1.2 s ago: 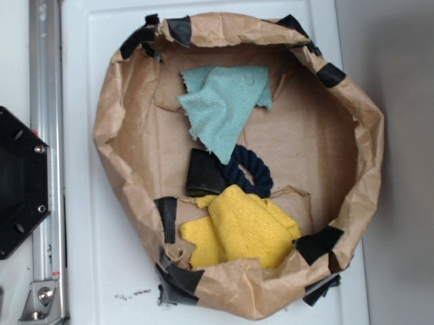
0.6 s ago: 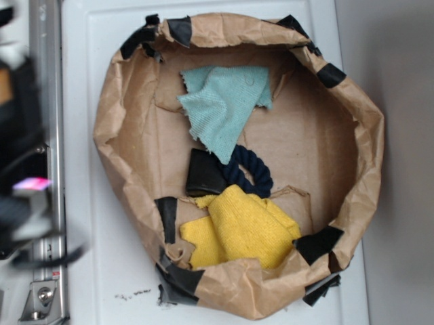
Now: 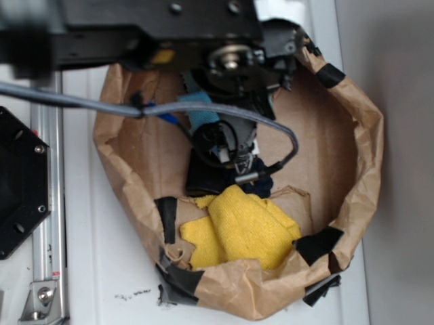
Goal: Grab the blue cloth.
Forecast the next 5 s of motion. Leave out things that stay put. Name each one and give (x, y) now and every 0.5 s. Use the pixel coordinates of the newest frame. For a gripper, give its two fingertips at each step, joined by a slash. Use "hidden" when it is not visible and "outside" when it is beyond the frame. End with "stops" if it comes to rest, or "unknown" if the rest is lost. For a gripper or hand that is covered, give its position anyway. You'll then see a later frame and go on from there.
light blue cloth: (224, 107) (224, 107) (223, 106) (222, 104) (221, 97) (219, 89) (219, 83) (220, 79) stops
navy rope: (234, 152) (234, 153) (236, 154) (237, 154) (236, 151) (235, 148) (234, 146) (233, 147) (232, 148) (232, 146) (229, 143)
black robot gripper: (240, 161)/(227, 91) (233, 179)/(229, 106) (229, 172)/(229, 102) (224, 163)/(227, 96) (211, 143)/(217, 82) (197, 123)/(206, 68) (204, 116)/(204, 63) (236, 126)/(213, 72) (241, 131)/(216, 77) (237, 131)/(215, 78) (230, 128)/(211, 76)

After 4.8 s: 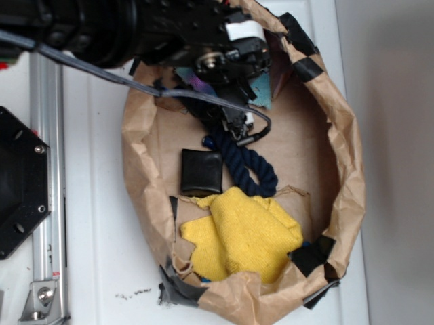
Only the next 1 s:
navy rope: (232, 145) (225, 140) (223, 139)
black robot gripper: (234, 130)/(214, 78) (223, 125)/(207, 74) (220, 127)/(211, 77)

